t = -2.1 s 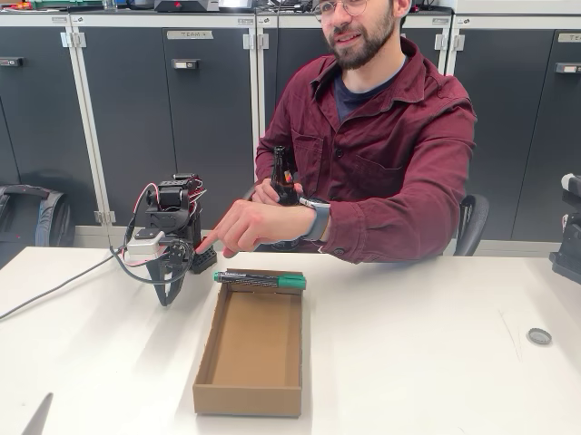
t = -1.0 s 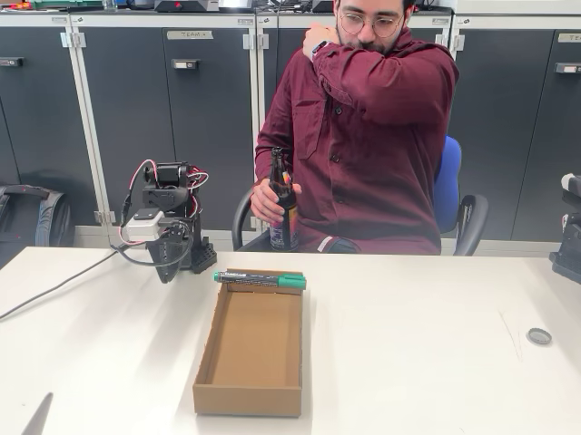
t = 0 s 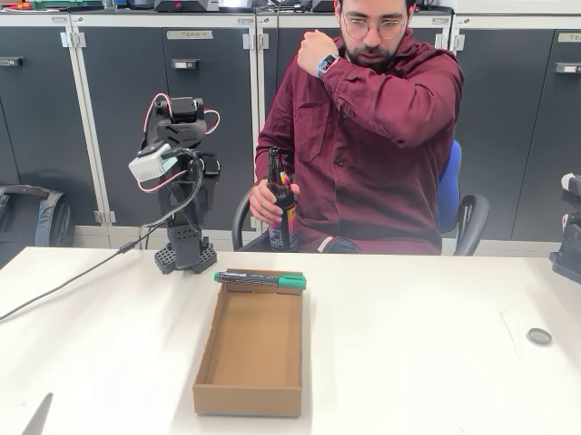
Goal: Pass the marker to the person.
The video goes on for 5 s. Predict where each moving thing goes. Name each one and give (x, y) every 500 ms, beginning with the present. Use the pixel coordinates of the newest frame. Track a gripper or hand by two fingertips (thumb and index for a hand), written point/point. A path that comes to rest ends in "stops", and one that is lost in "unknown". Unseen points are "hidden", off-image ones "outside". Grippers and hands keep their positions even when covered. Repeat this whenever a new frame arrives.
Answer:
dark glass bottle: (281, 203) (281, 203) (279, 203) (281, 203) (284, 204) (286, 173) (300, 110) (290, 63) (290, 47) (291, 54) (295, 99)
hand on the left: (298, 191)/(276, 200) (297, 191)/(275, 201) (295, 190)/(273, 201) (299, 192)/(276, 199) (302, 194)/(280, 198) (304, 170)/(283, 171) (324, 112)/(308, 88) (314, 73)/(312, 45) (311, 61)/(315, 35) (311, 64)/(314, 39) (321, 101)/(309, 75)
hand on the right: (310, 34)/(302, 39) (307, 43)/(302, 51) (424, 133)/(360, 176) (374, 200)/(294, 238) (323, 267)/(229, 300) (287, 254)/(201, 283) (305, 237)/(213, 264) (306, 233)/(216, 259) (301, 230)/(214, 253) (301, 228)/(215, 252) (304, 230)/(219, 250)
gripper: (200, 232)/(200, 232) (230, 246)/(230, 246) (258, 254)/(258, 254) (290, 238)/(290, 238) (287, 249)/(287, 249) (283, 245)/(284, 245) (256, 251)/(256, 251) (248, 256)/(248, 256) (239, 266)/(239, 266) (240, 270)/(240, 277) (241, 271)/(241, 279)

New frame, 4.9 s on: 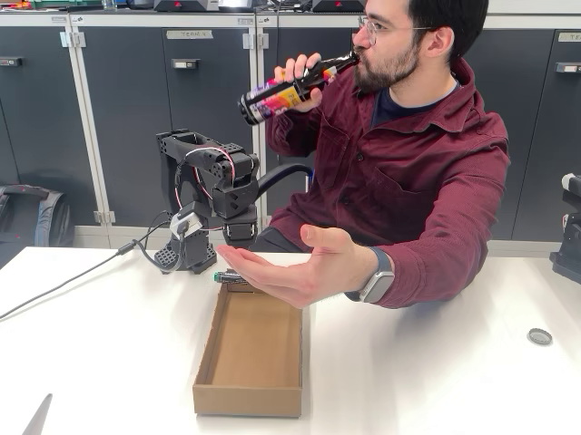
green-capped marker: (260, 279) (260, 279) (260, 279) (260, 279) (260, 276) (260, 256) (242, 233) (216, 245) (236, 264) (288, 261) (276, 273)
dark glass bottle: (292, 91) (301, 130) (295, 164) (293, 184) (292, 193) (292, 195) (291, 196) stops
hand on the left: (318, 93)/(308, 66) (328, 130)/(309, 112) (316, 159)/(293, 154) (311, 179)/(289, 179) (310, 186)/(287, 188) (310, 187)/(287, 189) (308, 187)/(286, 190) (305, 189)/(283, 191) stops
hand on the right: (303, 231)/(217, 250) (306, 229)/(224, 249) (307, 229)/(222, 250) (308, 229)/(224, 250) (308, 229)/(225, 249) (306, 230)/(224, 248) (292, 241)/(216, 260) (283, 243)/(207, 270) (277, 254)/(201, 280) (265, 254)/(200, 285) (246, 271)/(203, 287)
gripper: (241, 270)/(242, 278) (241, 272)/(241, 281) (241, 275)/(241, 285) (240, 277)/(240, 287) (241, 280)/(240, 287) (240, 277)/(240, 282) (229, 244)/(231, 243) (193, 247)/(194, 241) (219, 276)/(221, 271) (271, 276)/(274, 272) (257, 285)/(260, 281)

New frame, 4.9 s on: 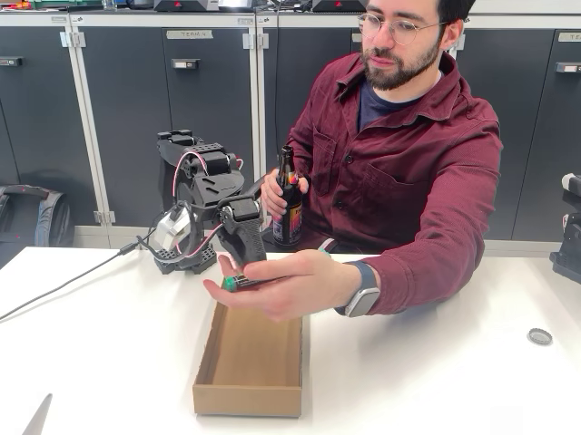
green-capped marker: (276, 270) (275, 285) (273, 300) (294, 305) (341, 235) (356, 114) (337, 127) (331, 188) (325, 198) (327, 194) (350, 183)
dark glass bottle: (287, 198) (287, 198) (287, 198) (287, 198) (285, 200) (275, 198) (274, 200) (275, 201) (275, 201) (276, 200) (294, 198)
hand on the left: (304, 190)/(281, 193) (304, 190)/(282, 193) (304, 190)/(282, 193) (303, 190)/(282, 192) (301, 190)/(280, 196) (292, 188)/(270, 192) (292, 189)/(270, 193) (294, 190)/(272, 194) (294, 190)/(272, 194) (292, 188)/(268, 185) (310, 187)/(287, 183)
hand on the right: (244, 270)/(203, 283) (255, 275)/(202, 304) (265, 280)/(201, 326) (291, 282)/(220, 336) (343, 186)/(275, 219) (341, 78)/(319, 89) (311, 112)/(277, 106) (294, 174)/(280, 192) (286, 182)/(292, 211) (285, 186)/(294, 208) (303, 173)/(314, 212)
gripper: (261, 284)/(265, 280) (250, 298)/(259, 282) (245, 294)/(253, 276) (248, 270)/(258, 259) (248, 270)/(257, 259) (245, 270)/(254, 259) (247, 268)/(256, 257) (247, 264)/(256, 253) stops

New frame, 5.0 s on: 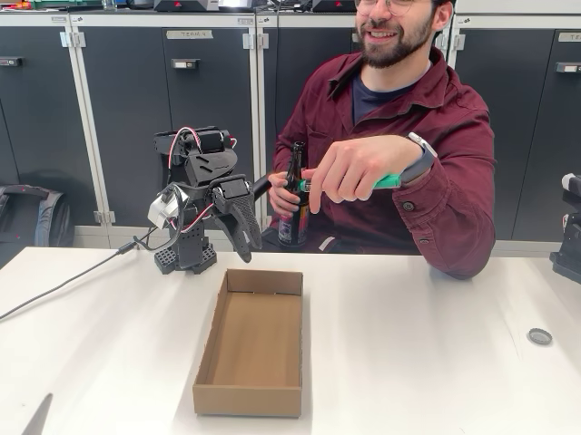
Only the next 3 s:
green-capped marker: (350, 183) (350, 118) (314, 205) (316, 201) (319, 191) (346, 186) (353, 217)
hand on the left: (310, 187)/(287, 183) (313, 190)/(285, 187) (309, 191)/(287, 195) (311, 192)/(289, 197) stops
hand on the right: (303, 173)/(314, 212) (336, 96)/(295, 81) (283, 191)/(273, 216) (284, 190)/(278, 213) (286, 182)/(291, 202) (308, 171)/(315, 194) (313, 205)/(320, 232)

